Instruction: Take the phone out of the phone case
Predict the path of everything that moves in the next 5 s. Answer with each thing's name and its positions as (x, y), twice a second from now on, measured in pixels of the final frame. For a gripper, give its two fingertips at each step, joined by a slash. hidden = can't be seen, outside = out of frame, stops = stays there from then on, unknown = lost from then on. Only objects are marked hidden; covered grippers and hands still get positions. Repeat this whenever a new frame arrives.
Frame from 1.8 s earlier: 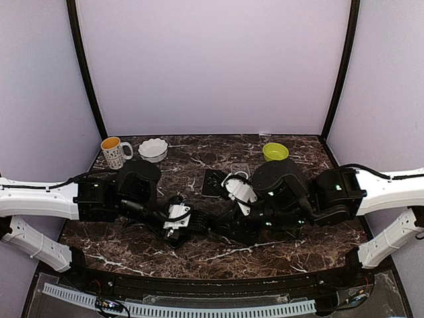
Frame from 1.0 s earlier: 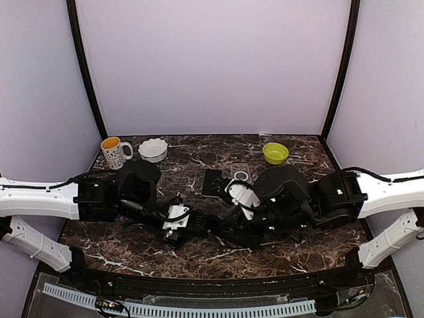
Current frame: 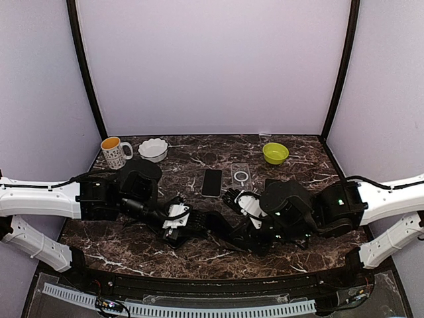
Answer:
black phone: (224, 231) (224, 231) (226, 229) (230, 222) (224, 209) (192, 157) (176, 153) (167, 157) (161, 154) (162, 154) (168, 162)
black phone case with camera cutout: (225, 230) (226, 229) (229, 227) (235, 220) (237, 219) (242, 222) (242, 229) (246, 227) (250, 220) stops
robot's left gripper: (206, 230)/(206, 233) (206, 230)/(205, 233) (210, 229)/(209, 232) (214, 220)/(214, 223) (208, 211)/(208, 215) (173, 137)/(174, 141) (162, 162)/(163, 165) (151, 156)/(153, 158) (151, 158)/(153, 159) (153, 156)/(155, 157) (162, 160)/(164, 160)
robot's right gripper: (230, 239)/(235, 232) (234, 242)/(237, 238) (239, 240)/(241, 237) (243, 232)/(245, 229) (242, 231)/(244, 229) (255, 228)/(256, 227) (256, 228)/(257, 228) (260, 228)/(260, 228) (261, 220)/(263, 220) (247, 198)/(271, 200) (249, 117)/(268, 143)

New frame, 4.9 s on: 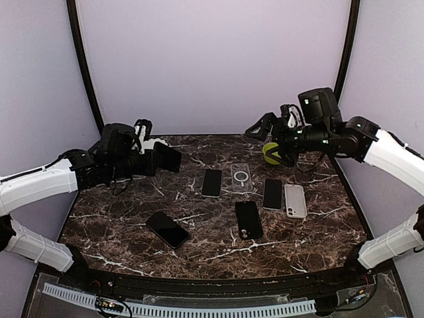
black phone: (167, 158) (172, 173) (178, 181) (180, 187) (182, 191) stops
robot's left gripper: (159, 158)/(161, 158) (166, 174)/(168, 173) (174, 181)/(175, 180) (171, 188)/(177, 182) (153, 190)/(170, 180) (144, 204)/(163, 201) (146, 220)/(163, 219) (146, 224)/(162, 223) (147, 211)/(165, 213) (153, 218)/(168, 220) (148, 226)/(163, 226)
robot's right gripper: (247, 133)/(267, 153) (251, 85)/(265, 120) (251, 67)/(262, 104) (253, 54)/(260, 92) (260, 47)/(264, 86) (235, 144)/(255, 163) (234, 169)/(257, 178) (244, 181)/(269, 184) (249, 188)/(274, 188) (252, 188)/(277, 187) (261, 181)/(287, 183)

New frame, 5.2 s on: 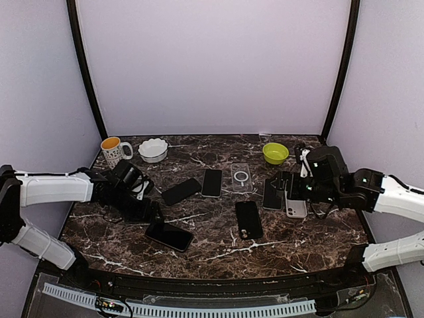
purple-edged phone: (170, 236) (172, 238) (178, 242) (178, 242) (178, 242) (178, 242) (179, 241) (190, 236) (197, 221) (192, 218) (190, 208)
dark phone case with pink button: (170, 236) (172, 238) (178, 242) (178, 242) (178, 242) (178, 242) (179, 241) (190, 236) (197, 221) (192, 218) (190, 208)
robot's left gripper: (146, 219)/(163, 220) (150, 231)/(165, 231) (153, 236)/(168, 235) (129, 213)/(152, 213) (110, 191)/(134, 191) (104, 187)/(128, 187) (112, 191)/(135, 194) (131, 206)/(151, 205) (146, 214)/(161, 214) (162, 212)/(168, 213) (169, 213)/(171, 213)
robot's right gripper: (268, 182)/(293, 184) (248, 204)/(271, 194) (224, 246)/(234, 221) (212, 259)/(210, 230) (192, 252)/(194, 225) (188, 255)/(190, 229) (188, 253)/(189, 233) (200, 247)/(203, 226) (207, 234)/(212, 210) (201, 232)/(207, 206) (198, 225)/(205, 199)

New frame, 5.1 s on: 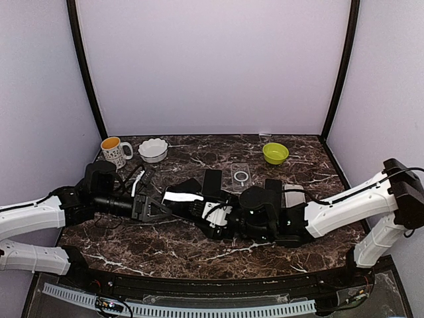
purple-edged phone: (189, 206) (189, 204) (188, 197) (187, 184) (190, 151) (190, 137) (188, 133) (190, 141) (197, 159) (199, 184) (197, 207)
dark phone case with pink button: (189, 206) (189, 204) (188, 197) (187, 184) (190, 151) (190, 137) (188, 133) (190, 141) (197, 159) (199, 184) (197, 207)
robot's left gripper: (169, 213)/(171, 213) (167, 209)/(170, 209) (167, 206)/(168, 206) (165, 185)/(166, 185) (164, 151)/(164, 151) (163, 143)/(162, 143) (160, 141)/(159, 141) (159, 143)/(157, 143) (147, 156)/(134, 168) (147, 172)/(125, 192) (152, 186)/(136, 215)
robot's right gripper: (196, 223)/(205, 197) (195, 224)/(204, 198) (193, 225)/(205, 194) (211, 183)/(237, 159) (241, 174)/(249, 161) (218, 155)/(221, 151) (214, 146)/(215, 145) (210, 143)/(210, 143) (227, 159)/(227, 158) (224, 185)/(222, 183) (224, 205)/(223, 201)

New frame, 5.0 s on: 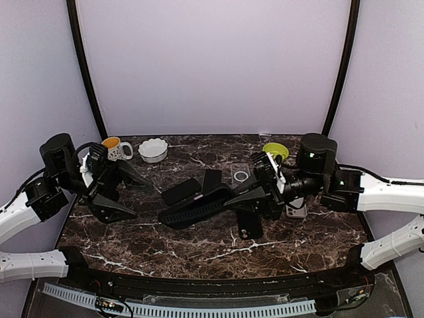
purple-edged phone: (197, 207) (199, 218) (198, 215) (197, 213) (197, 216) (195, 220) (195, 227) (194, 232) (194, 235) stops
dark phone case with pink button: (197, 207) (199, 218) (198, 215) (197, 213) (197, 216) (195, 220) (194, 226) (193, 230) stops
robot's left gripper: (152, 186)/(136, 215) (160, 205)/(148, 229) (163, 216)/(153, 235) (167, 221)/(160, 234) (167, 226)/(163, 234) (166, 231)/(162, 238) (165, 235)/(160, 242) (164, 241)/(160, 246) (165, 246)/(161, 250) (165, 246)/(161, 250) (167, 232)/(158, 246)
robot's right gripper: (224, 205)/(223, 201) (226, 217)/(225, 213) (224, 211)/(223, 206) (224, 209)/(222, 205) (224, 213)/(222, 209) (223, 218)/(221, 214) (222, 221)/(219, 216) (220, 224)/(218, 219) (219, 227)/(216, 223) (216, 230)/(214, 226) (216, 231)/(213, 227)

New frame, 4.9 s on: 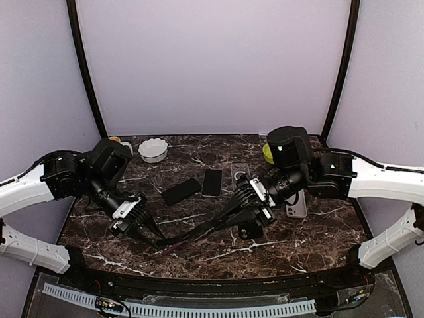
purple-edged phone: (193, 235) (202, 235) (214, 182) (229, 141) (239, 115) (238, 112) (232, 117) (230, 114) (224, 108) (219, 101) (218, 101)
dark phone case with pink button: (192, 233) (201, 232) (214, 180) (229, 140) (239, 115) (238, 112) (233, 117) (230, 114) (225, 108) (220, 101) (219, 101)
robot's left gripper: (166, 237)/(159, 246) (165, 213)/(154, 240) (165, 197)/(164, 222) (171, 169)/(175, 180) (174, 148)/(176, 151) (183, 134)/(184, 134) (187, 129)/(186, 125) (184, 132)/(184, 127) (187, 132)/(187, 127) (182, 128)/(179, 124) (183, 128)/(178, 124)
robot's right gripper: (215, 230)/(212, 226) (224, 229)/(223, 225) (230, 179)/(231, 175) (246, 140)/(249, 138) (260, 120)/(262, 121) (260, 114)/(261, 116) (251, 122)/(252, 124) (251, 117)/(251, 119) (247, 113)/(247, 114) (244, 105)/(244, 107) (243, 108)/(243, 109)

